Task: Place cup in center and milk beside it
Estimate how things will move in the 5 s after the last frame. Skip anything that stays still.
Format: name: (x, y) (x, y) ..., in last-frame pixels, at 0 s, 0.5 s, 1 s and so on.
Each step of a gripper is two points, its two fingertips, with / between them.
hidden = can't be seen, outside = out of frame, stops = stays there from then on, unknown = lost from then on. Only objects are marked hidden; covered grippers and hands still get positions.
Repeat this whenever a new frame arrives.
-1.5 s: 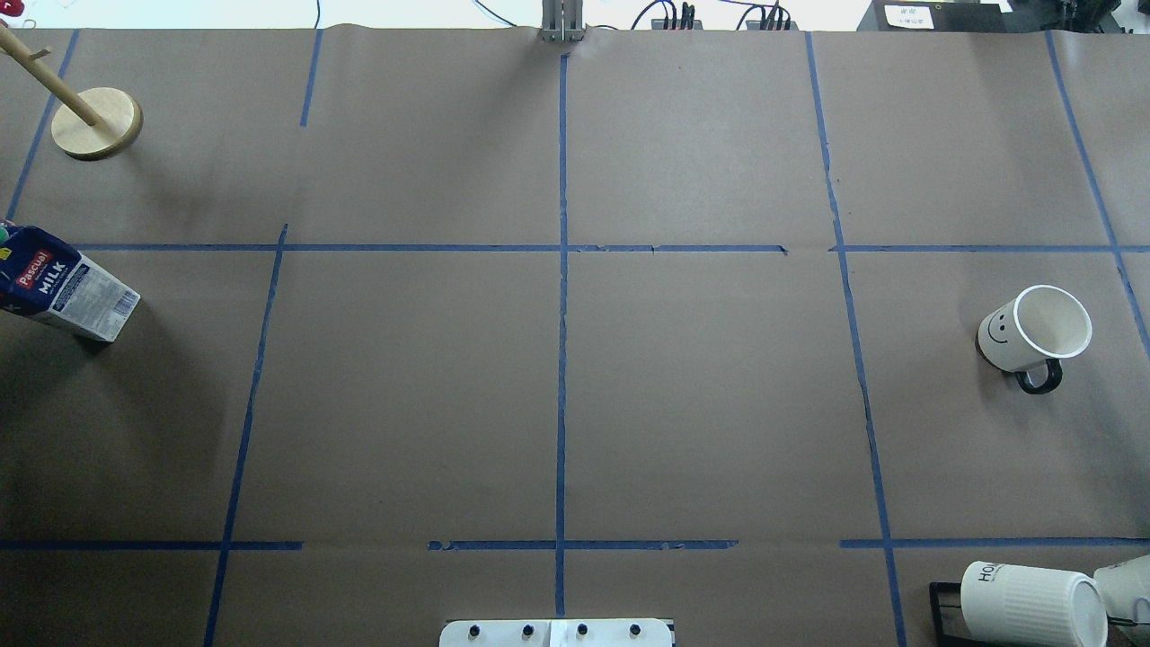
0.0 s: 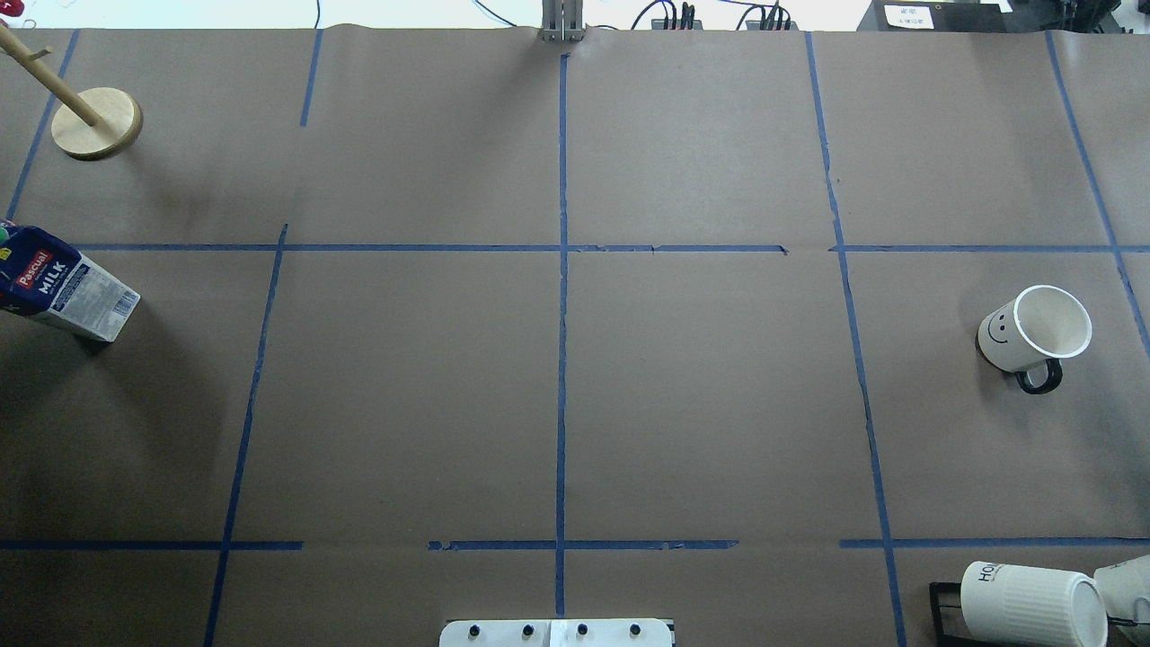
white mug with black handle: (1035, 334) (1035, 334) (1035, 334) (1035, 334) (1007, 317) (863, 281) (689, 242) (616, 256) (586, 270) stops
robot's left gripper: outside outside outside outside outside outside outside outside outside outside outside/(24, 231)
robot's right gripper: outside (1083, 282)/(1148, 280) (1032, 307)/(1097, 305) (1035, 322)/(1080, 321) (1034, 311)/(1038, 311) (830, 262)/(834, 262) (667, 245)/(671, 246) (615, 265)/(619, 267) (599, 260)/(637, 273) (725, 163)/(790, 191) (816, 189)/(879, 205)

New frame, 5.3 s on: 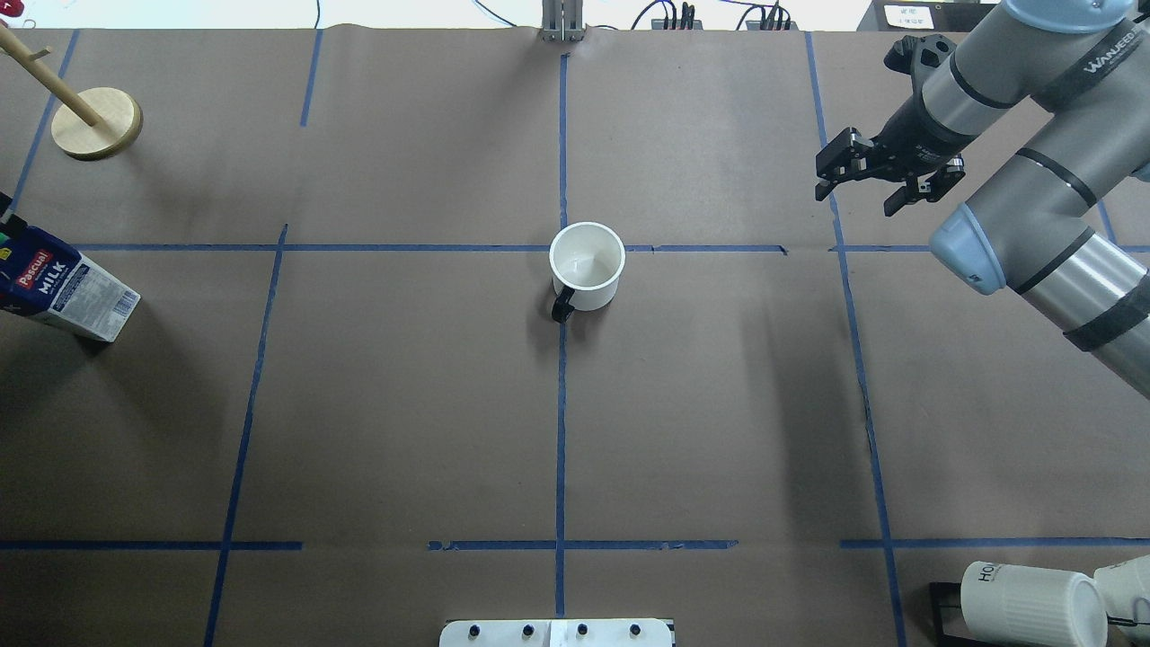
blue and white milk carton: (59, 284) (59, 284) (65, 284) (124, 241) (249, 188) (389, 206) (514, 224) (517, 230) (520, 236) stops
robot's left gripper: outside/(44, 244) (5, 254)/(66, 267) (22, 268)/(79, 282) (71, 233)/(102, 238) (268, 161)/(302, 160) (452, 176)/(485, 175) (509, 218)/(541, 216) (512, 229)/(551, 227) (483, 187)/(558, 181) (324, 75)/(404, 60) (95, 67)/(165, 71)
robot's right gripper: (820, 197)/(883, 211) (818, 204)/(879, 217) (812, 206)/(874, 219) (803, 204)/(865, 217) (807, 194)/(870, 208) (809, 190)/(871, 205) (807, 189)/(870, 204) (807, 189)/(869, 205) (816, 181)/(878, 196) (963, 131)/(1028, 141) outside

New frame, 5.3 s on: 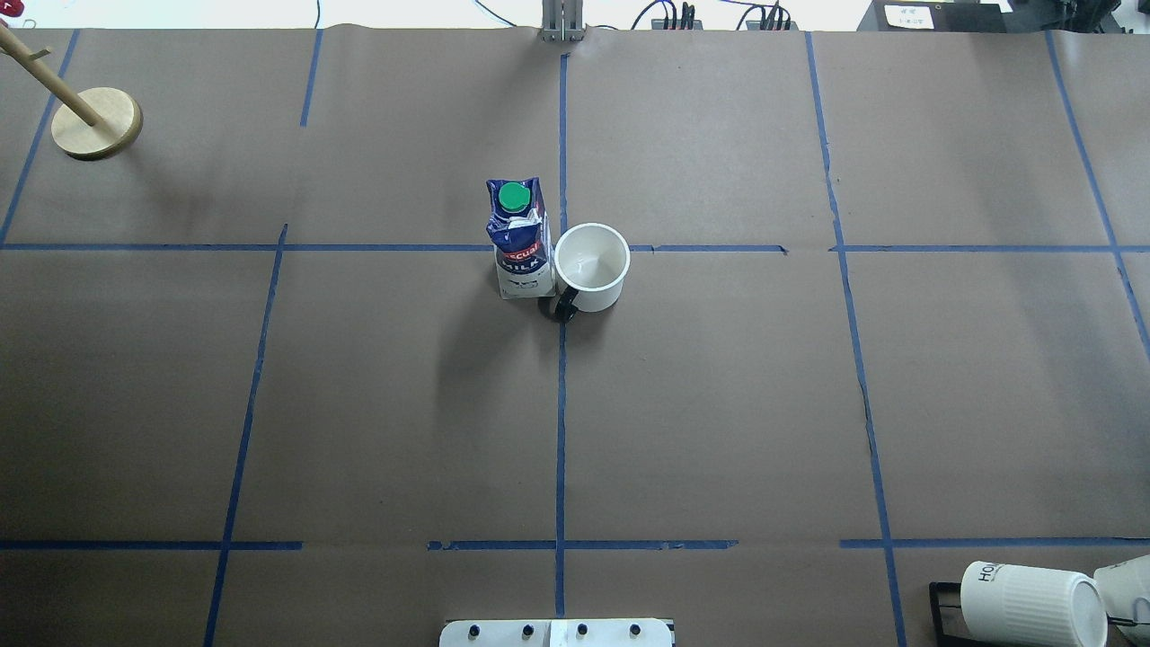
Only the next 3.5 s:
robot's left gripper: outside/(0, 91) outside outside outside outside outside outside outside

